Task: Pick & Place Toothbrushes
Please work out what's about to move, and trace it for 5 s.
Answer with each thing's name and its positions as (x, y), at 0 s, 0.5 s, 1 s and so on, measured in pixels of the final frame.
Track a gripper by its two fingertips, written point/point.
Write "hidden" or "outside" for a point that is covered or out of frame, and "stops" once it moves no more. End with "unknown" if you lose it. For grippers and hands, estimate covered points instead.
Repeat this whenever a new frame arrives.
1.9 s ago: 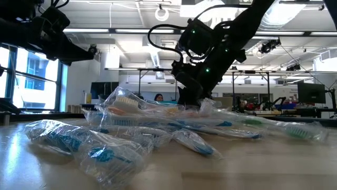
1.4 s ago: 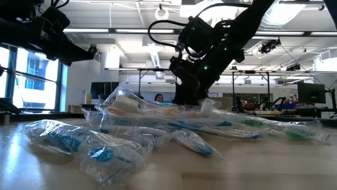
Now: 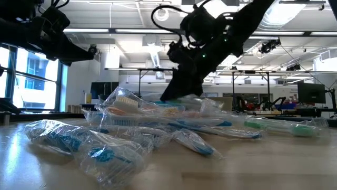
wrapped green and white toothbrush: (178, 101) (192, 44) (190, 12) (186, 23) (192, 42) (195, 57) (202, 68) (206, 76) (203, 71) (202, 68) (193, 73)
robot's left gripper: (93, 57)/(93, 57) (94, 53)/(94, 53) (97, 49)/(97, 49) (98, 48)/(98, 48) (98, 49)/(98, 49) (98, 49)/(98, 49) (98, 49)/(98, 49) (98, 49)/(98, 49) (99, 46)/(99, 46) (99, 43)/(99, 43) (99, 42)/(99, 42)
robot's right gripper: (163, 98)/(163, 99) (171, 37)/(172, 38) (179, 2)/(179, 2) (177, 16)/(177, 17) (183, 39)/(184, 39) (187, 53)/(187, 53) (195, 67)/(195, 67) (199, 72)/(199, 72) (195, 67)/(195, 67) (193, 63)/(193, 63) (183, 65)/(183, 65)

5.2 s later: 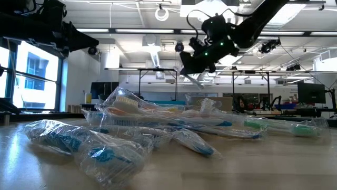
wrapped green and white toothbrush: (190, 78) (195, 94) (199, 100) (202, 103) hidden hidden hidden hidden hidden hidden hidden
robot's right gripper: (182, 73)/(182, 73) (188, 93)/(188, 93) (195, 96)/(195, 96) (196, 97)/(196, 97) (196, 98)/(197, 98) (194, 95)/(198, 95) (191, 83)/(196, 83) (198, 65)/(201, 65) (217, 64)/(218, 64) (216, 51)/(216, 51) (220, 44)/(220, 44)

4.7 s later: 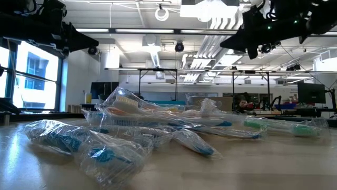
robot's left gripper: (99, 43)/(99, 43) (99, 44)/(99, 44) (98, 49)/(98, 49) (98, 50)/(98, 50) (98, 51)/(98, 51) (97, 53)/(97, 53) (97, 53)/(97, 53) (97, 54)/(97, 54) (97, 54)/(97, 54) (97, 54)/(97, 54) (96, 58)/(96, 58)
robot's right gripper: (220, 45)/(220, 45) (220, 44)/(220, 44) (220, 47)/(220, 47) (220, 45)/(220, 45) (219, 37)/(219, 37) (220, 45)/(221, 45) (231, 84)/(231, 84) (226, 84)/(226, 84) (216, 60)/(216, 60) (226, 39)/(226, 39) (226, 40)/(226, 40)

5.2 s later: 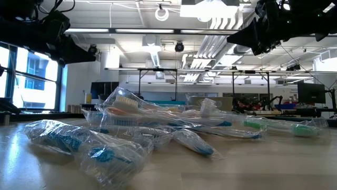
robot's left gripper: (96, 59)/(96, 59) (95, 60)/(95, 60) (97, 55)/(97, 55) (104, 53)/(104, 53) (122, 60)/(122, 60) (146, 52)/(146, 52) (153, 50)/(153, 50) (159, 53)/(159, 53) (162, 56)/(163, 56) stops
robot's right gripper: (226, 40)/(226, 40) (226, 41)/(226, 41) (229, 46)/(229, 46) (230, 45)/(230, 45) (230, 45)/(230, 45) (231, 48)/(231, 48) (232, 51)/(232, 51) stops

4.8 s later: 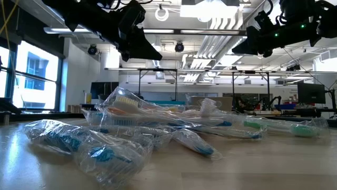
robot's left gripper: (161, 58)/(161, 58) (161, 58)/(161, 58) (159, 61)/(159, 61) (162, 57)/(163, 53) (170, 69)/(171, 66) (173, 43)/(174, 41) (168, 83)/(168, 79) (174, 100)/(174, 95) (174, 100)/(175, 95) (174, 105)/(175, 102) (167, 119)/(167, 116)

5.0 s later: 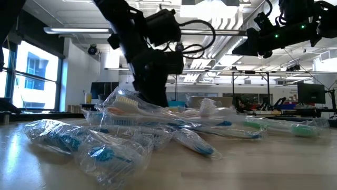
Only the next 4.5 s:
wrapped orange and white toothbrush: (183, 113) (181, 113) (181, 112) (163, 73) (147, 52) (138, 60) (130, 75) (121, 85) (114, 91) (110, 96)
robot's left gripper: (167, 119)/(167, 116) (167, 121)/(168, 119) (167, 119)/(167, 118) (157, 69)/(157, 69) (144, 52)/(144, 52) (129, 59)/(130, 59) (128, 76)/(128, 76) (120, 89)/(121, 89) (116, 95)/(117, 95) (115, 96)/(119, 95)

